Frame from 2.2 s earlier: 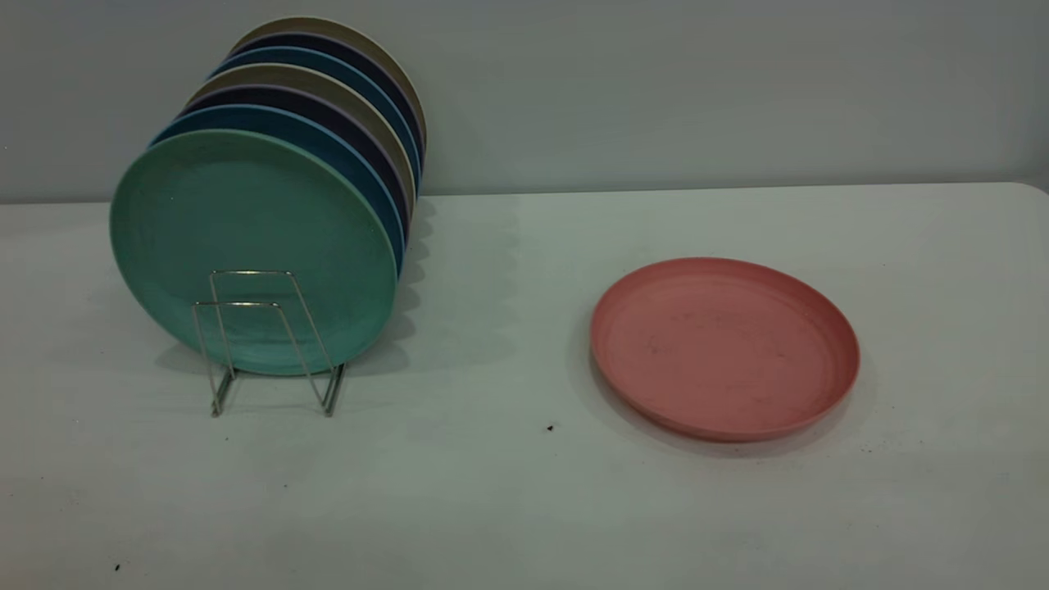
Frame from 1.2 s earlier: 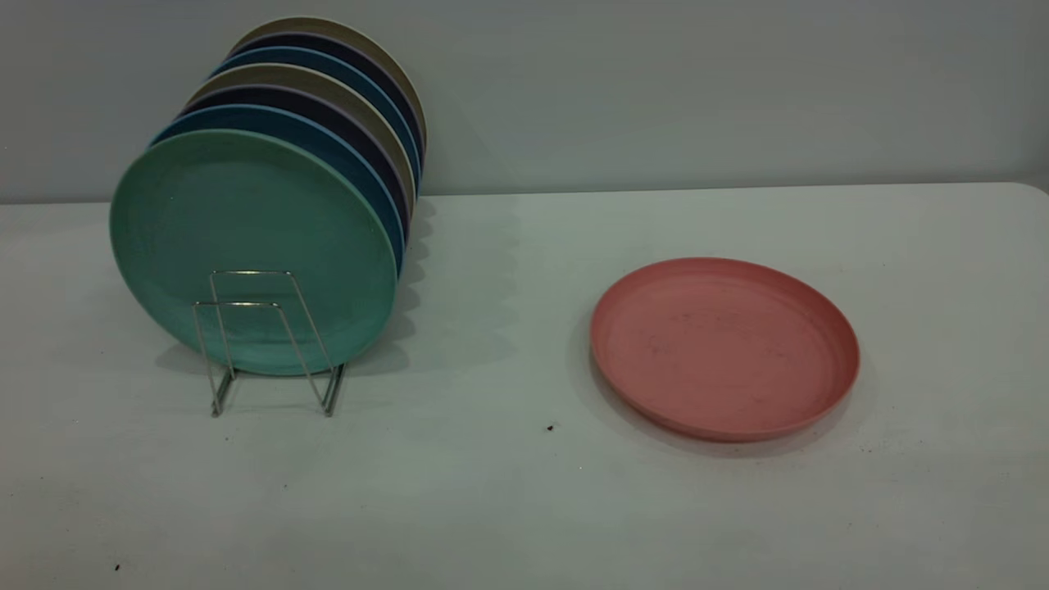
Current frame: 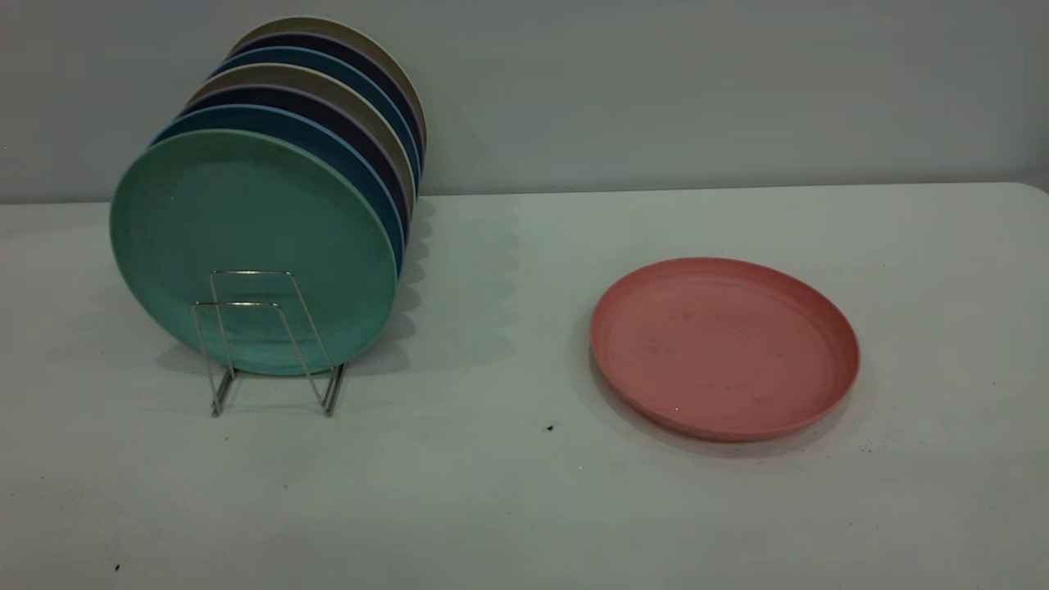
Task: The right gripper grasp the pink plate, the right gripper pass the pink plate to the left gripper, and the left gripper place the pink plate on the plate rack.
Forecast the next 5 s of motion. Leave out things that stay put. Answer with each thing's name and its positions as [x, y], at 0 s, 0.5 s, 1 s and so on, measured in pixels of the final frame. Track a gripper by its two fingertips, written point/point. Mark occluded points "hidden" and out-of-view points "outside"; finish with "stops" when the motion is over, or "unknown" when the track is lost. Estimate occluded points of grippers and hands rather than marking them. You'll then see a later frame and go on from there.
pink plate: [724, 349] [724, 349] [724, 349] [724, 349] [724, 349] [724, 349] [719, 349] [704, 349] [720, 365] [689, 327] [602, 306]
robot's left gripper: outside outside outside outside/[40, 87] outside/[41, 98] outside/[42, 106] outside/[42, 106] outside/[42, 107] [14, 115]/[60, 70] [144, 212]/[188, 162] [222, 270]/[264, 219]
robot's right gripper: outside outside outside [941, 294]/[976, 309] [886, 341]/[912, 356] [858, 329]/[882, 346] [844, 341]/[867, 359] [805, 355]/[815, 362] [823, 363]/[824, 363] [803, 303]/[804, 304] [715, 278]/[716, 279]

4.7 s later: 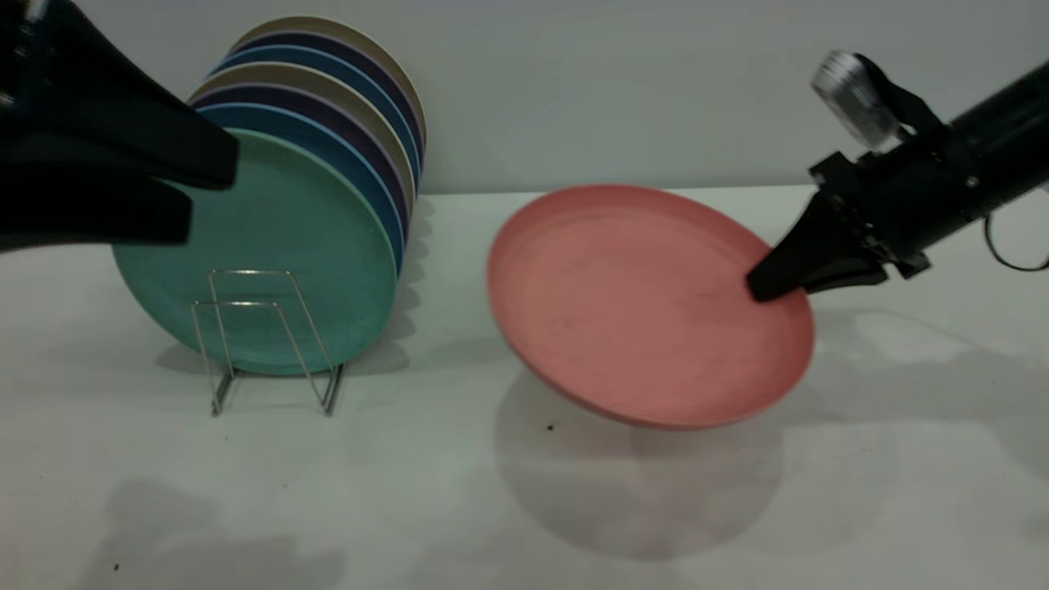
pink plate: [651, 306] [564, 307] [500, 311] [435, 316] [368, 300] [342, 288] [342, 289] [304, 276] [243, 252] [176, 212] [141, 152]
robot's left gripper: [194, 219]/[235, 166] [229, 280]/[272, 231] [244, 280]/[285, 232] [262, 288]/[302, 241] [267, 279]/[301, 236] [276, 267]/[287, 255] [276, 267]/[287, 255] [276, 267]/[287, 255] [265, 232]/[275, 227] [171, 120]/[172, 131] [158, 48]/[151, 64]
robot's right gripper: [754, 290]/[755, 291] [680, 285]/[680, 286] [625, 295]/[626, 295] [588, 293]/[589, 294] [500, 282]/[501, 283] [490, 263]/[499, 271] [525, 231]/[551, 262] [632, 248]/[653, 278] [805, 359]/[812, 363] [830, 374]/[831, 374] [830, 373]/[832, 374]

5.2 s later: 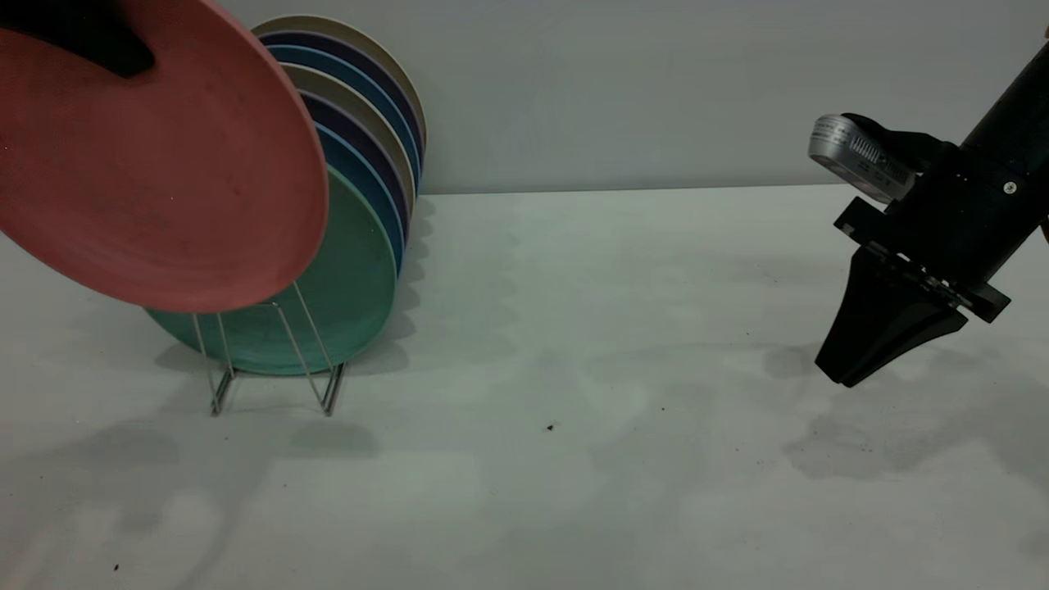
pink plate: [139, 138] [143, 136] [162, 147] [171, 152] [183, 199] [205, 243] [232, 277] [239, 283] stops
robot's left gripper: [159, 36]/[153, 52] [167, 42]/[161, 58] [196, 50]/[192, 66] [197, 54]/[193, 70] [212, 108]/[208, 123] [227, 157]/[224, 171] [230, 144]/[220, 191] [196, 130]/[184, 182] [133, 9]/[153, 52] outside outside
robot's right gripper: [830, 373]/[832, 374] [814, 365]/[850, 379] [827, 371]/[870, 382] [827, 370]/[870, 381] [827, 370]/[870, 381] [827, 370]/[870, 381] [827, 369]/[870, 381] [826, 367]/[869, 378] [854, 378]/[899, 387] [1003, 309]/outside outside

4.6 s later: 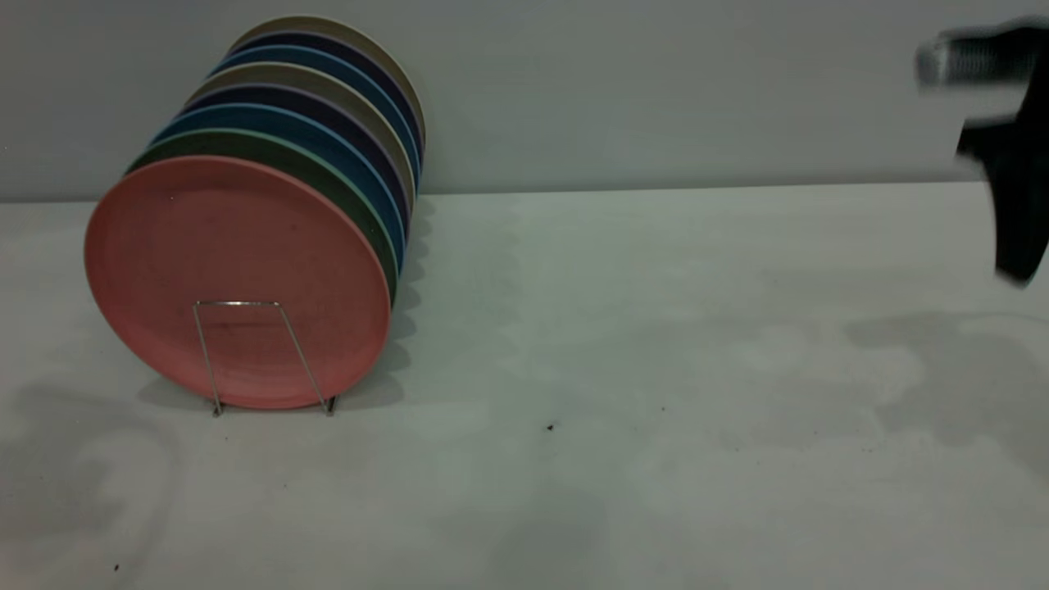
robot's right gripper: [1010, 283]/outside outside outside outside outside outside outside outside outside outside outside

